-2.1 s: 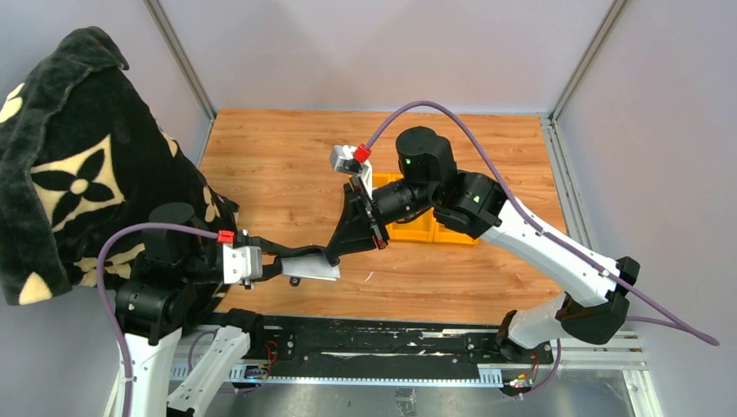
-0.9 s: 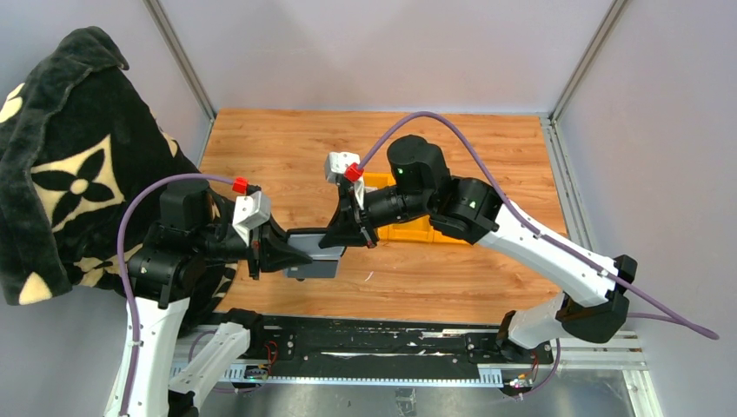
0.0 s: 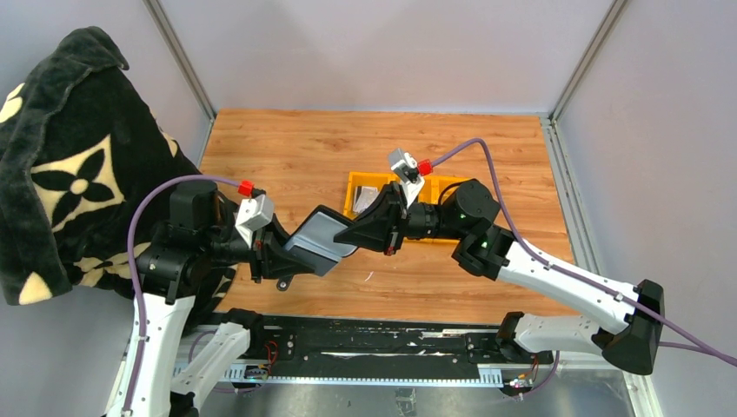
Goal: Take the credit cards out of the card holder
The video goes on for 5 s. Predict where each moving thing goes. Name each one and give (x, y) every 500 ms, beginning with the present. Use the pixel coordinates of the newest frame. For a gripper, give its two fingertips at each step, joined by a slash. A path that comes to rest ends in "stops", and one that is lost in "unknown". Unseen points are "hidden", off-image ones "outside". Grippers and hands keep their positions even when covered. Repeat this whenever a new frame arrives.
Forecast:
black card holder: (320, 241) (323, 229) stops
robot's left gripper: (316, 260)/(316, 266) (315, 246)/(317, 250) (320, 239)/(322, 241) (322, 244)/(324, 247) stops
robot's right gripper: (334, 234)/(334, 234) (337, 216)/(345, 198) (328, 233)/(330, 219) (325, 238)/(327, 227) (328, 238)/(330, 228) (327, 233)/(329, 224) (320, 232)/(320, 231) (321, 228)/(321, 228) (330, 219)/(330, 219) (329, 225)/(328, 224) (324, 230)/(324, 230)

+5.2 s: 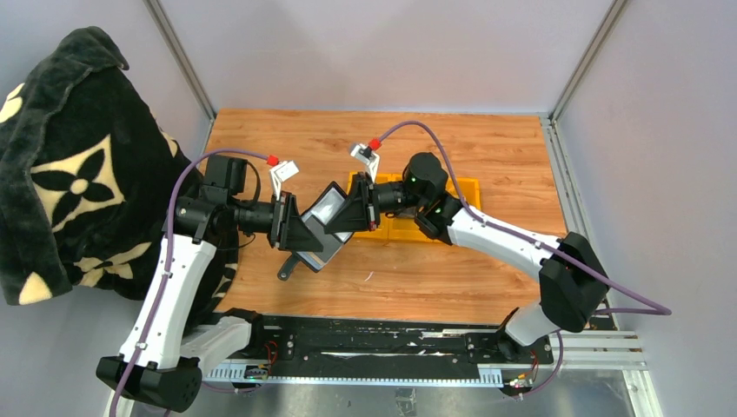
robot's right gripper: (325, 229)/(325, 229) (334, 224)/(334, 224) (339, 222)/(339, 222) (340, 230)/(338, 228) (340, 228)/(340, 228) (348, 220)/(347, 219) (340, 228)/(337, 224) (333, 230)/(331, 228) (331, 229)/(331, 229) (338, 228)/(338, 228) (342, 226)/(342, 226)

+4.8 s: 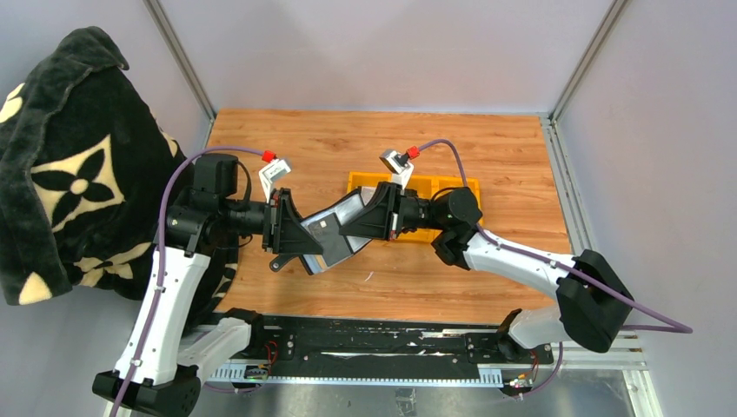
black card holder: (336, 232) (337, 232) (336, 231) (336, 229) (330, 229) (328, 238) (342, 257) stops
black credit card: (332, 238) (338, 235) (344, 230) (368, 210) (405, 195) (412, 199) (405, 202) stops
robot's left gripper: (323, 246)/(323, 249) (323, 247)/(322, 250) (323, 244)/(323, 246) (322, 243)/(323, 246) (317, 241)/(319, 245) (316, 246)/(318, 250) (329, 263)/(330, 268) (330, 245)/(331, 251) (342, 254)/(343, 267) (330, 206)/(345, 236) (280, 191)/(308, 204)
robot's right gripper: (340, 228)/(340, 228) (348, 222)/(348, 222) (342, 235)/(340, 232) (364, 211)/(364, 211) (415, 184)/(415, 184) (411, 197)/(411, 197) (401, 192)/(411, 196) (412, 165)/(429, 171) (425, 174)/(444, 181) (459, 167)/(483, 176) (515, 192)/(542, 209)

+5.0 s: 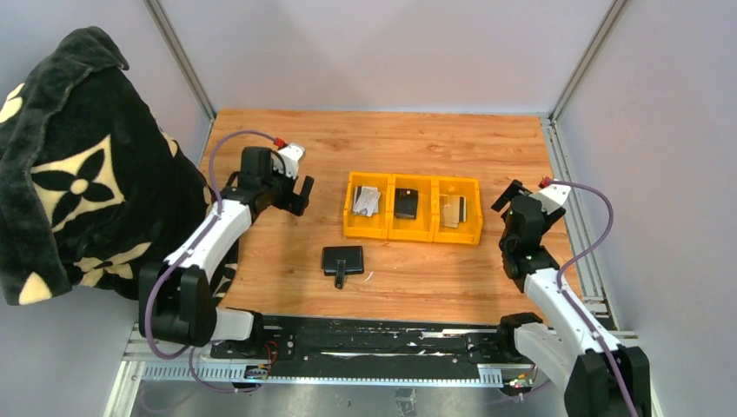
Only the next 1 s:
robot's left gripper: (279, 188)/(307, 201) (272, 199)/(301, 207) (255, 208)/(287, 211)
robot's right gripper: (512, 192)/(539, 208) (517, 208)/(546, 221) (498, 215)/(527, 221)

